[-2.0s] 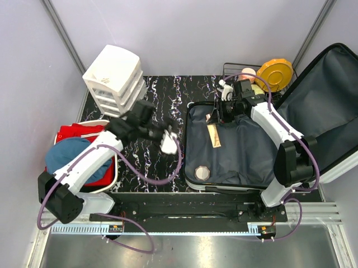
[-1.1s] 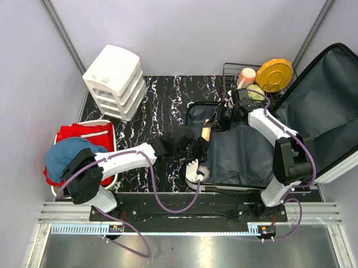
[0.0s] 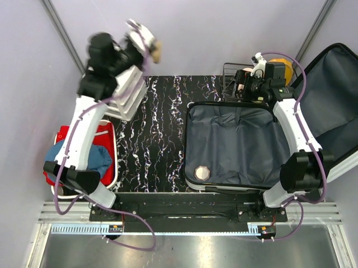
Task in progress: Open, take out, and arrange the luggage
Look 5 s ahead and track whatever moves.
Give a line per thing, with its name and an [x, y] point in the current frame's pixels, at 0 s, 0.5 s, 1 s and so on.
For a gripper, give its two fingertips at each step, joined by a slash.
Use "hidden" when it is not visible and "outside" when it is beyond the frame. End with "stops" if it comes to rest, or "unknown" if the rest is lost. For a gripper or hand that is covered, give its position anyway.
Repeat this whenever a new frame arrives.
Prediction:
beige cosmetic tube: [157, 52] [108, 46] [98, 45] [99, 56] [101, 59] stops
octagonal pink powder jar: [202, 173] [202, 173] [202, 173] [202, 173] [202, 173] [202, 173] [202, 173] [202, 173] [204, 167] [208, 125] [199, 90]
robot's left gripper: [157, 47]/[157, 47] [91, 34]/[91, 34] [89, 37]/[89, 37] [86, 44]/[94, 45] [79, 38]/[98, 39] [96, 48]/[114, 52] [106, 59]/[123, 63] [105, 59]/[122, 63] [105, 59]/[122, 63] [114, 62]/[129, 68] [148, 83]/[159, 99]
robot's right gripper: [224, 92]/[238, 94] [225, 95]/[240, 94] [224, 98]/[238, 97] [221, 102]/[233, 100] [222, 128]/[231, 122] [215, 160]/[219, 151] [205, 182]/[207, 166] [202, 184]/[202, 166] [203, 176]/[204, 163] [207, 127]/[214, 118] [194, 95]/[196, 92]

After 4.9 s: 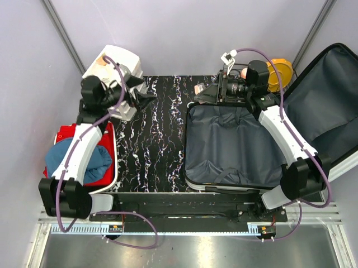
octagonal pink powder jar: [200, 90] [194, 89] [192, 93] [192, 101] [165, 129] [154, 137] [153, 139] [153, 138] [153, 137] hidden hidden
robot's left gripper: [145, 80]/[156, 95] [180, 83]/[190, 109] [189, 86]/[198, 108] [189, 91]/[195, 109] [162, 122]/[167, 134] [147, 137]/[153, 147] [145, 135]/[153, 149] [145, 134]/[153, 147] [148, 135]/[153, 145] [144, 102]/[152, 112] [104, 58]/[117, 65]
robot's right gripper: [195, 98]/[198, 94] [190, 96]/[188, 95] [189, 100]/[186, 99] [192, 99]/[189, 97] [219, 85]/[226, 86] stops

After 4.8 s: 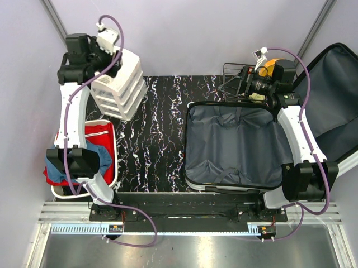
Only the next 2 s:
octagonal pink powder jar: hidden [120, 70] [115, 77] [114, 80] [114, 81]
robot's left gripper: [107, 58]/[121, 66] [111, 67]/[124, 72] [111, 76]/[123, 80] [105, 78]/[119, 82] [100, 67]/[118, 74]

